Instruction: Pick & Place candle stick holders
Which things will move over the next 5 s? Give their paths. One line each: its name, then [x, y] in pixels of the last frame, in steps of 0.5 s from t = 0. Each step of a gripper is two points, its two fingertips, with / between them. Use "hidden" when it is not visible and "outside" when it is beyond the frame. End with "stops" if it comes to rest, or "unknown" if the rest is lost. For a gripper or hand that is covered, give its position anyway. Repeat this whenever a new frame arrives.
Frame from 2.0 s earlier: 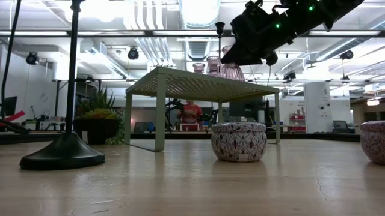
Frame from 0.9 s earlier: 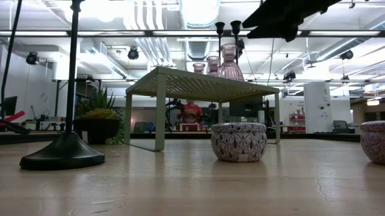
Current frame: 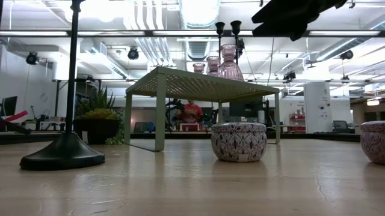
tall black candlestick holder: [66, 87] [66, 87] [67, 87] [105, 65] [144, 42] [192, 42] [225, 41] [252, 40] [255, 40] [260, 34] [267, 32]
robot's left gripper: outside [90, 9]/outside outside outside outside outside outside outside outside outside outside
robot's right gripper: [253, 22]/[253, 33] [257, 17]/[256, 30] [264, 10]/[260, 25] [269, 9]/[260, 26] outside/[232, 2] outside outside outside outside outside outside

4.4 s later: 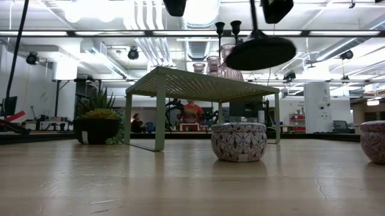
tall black candlestick holder: [259, 35] [265, 32] [272, 30] [279, 28] [269, 36] [259, 44] [254, 47] stops
robot's right gripper: outside outside outside [273, 2]/[273, 2] [259, 26]/[260, 26] [249, 37]/[249, 37] [247, 43]/[248, 44] [246, 47]/[246, 47] stops

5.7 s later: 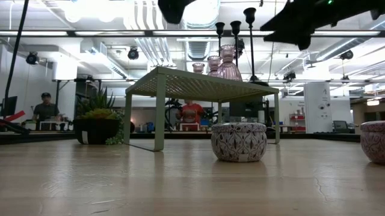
green and white patterned candle tin: hidden hidden hidden hidden hidden hidden hidden hidden [1, 125] [16, 130] [67, 73]
robot's left gripper: outside outside outside [6, 53]/outside outside outside outside outside outside [31, 130]/outside [92, 73]/[48, 33]
robot's right gripper: [259, 32]/[263, 40] outside/[282, 1] outside [350, 4]/[324, 25] [340, 35]/[321, 48] [342, 24]/[321, 40] [333, 44]/[318, 55] [333, 53]/[319, 64] [329, 55]/[316, 65] stops

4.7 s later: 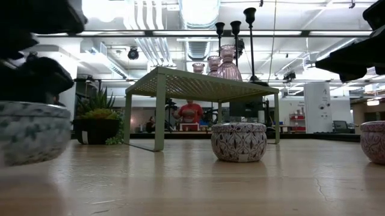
green and white patterned candle tin: [27, 133] [94, 32] [145, 38] [162, 57] hidden hidden hidden hidden hidden hidden hidden
robot's left gripper: [57, 122]/outside [119, 37]/outside [163, 31]/[165, 10] [162, 63]/[173, 51] [163, 73]/[174, 65] [163, 76]/[174, 68] [160, 77]/[175, 68] [172, 55]/[184, 42] outside [230, 42]/[237, 20] [242, 84]/[253, 76]

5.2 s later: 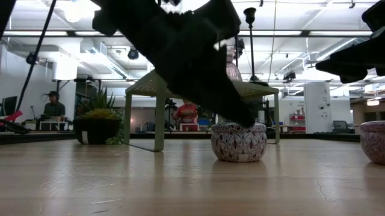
purple and white patterned candle tin: [239, 142] [239, 142] [241, 142] [245, 113] [225, 53] [191, 32] [179, 59] [175, 69] stops
robot's left gripper: [243, 96]/[254, 93] [243, 107]/[255, 104] [246, 106]/[256, 101] [250, 91]/[260, 80] [223, 12]/outside [183, 30]/[193, 16] [174, 55]/[185, 48] [172, 63]/[184, 57] [172, 63]/[184, 57] [170, 64]/[185, 56] [176, 49]/[191, 38]

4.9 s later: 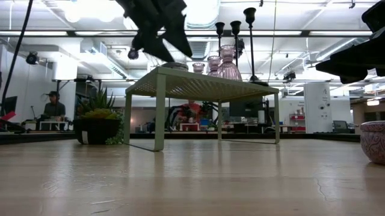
robot's left gripper: [174, 53]/[189, 43] [194, 17]/outside outside outside outside outside outside outside [81, 23]/[81, 22] [79, 34]/[79, 34] [79, 38]/[79, 38]
robot's right gripper: [329, 59]/[316, 66] [329, 59]/[316, 66] [328, 52]/[317, 65] [339, 45]/[323, 63] [358, 29]/[334, 51] [368, 35]/[343, 58] [371, 30]/[343, 55] outside/[358, 100] outside/[362, 101] outside/[366, 100] outside/[374, 104]

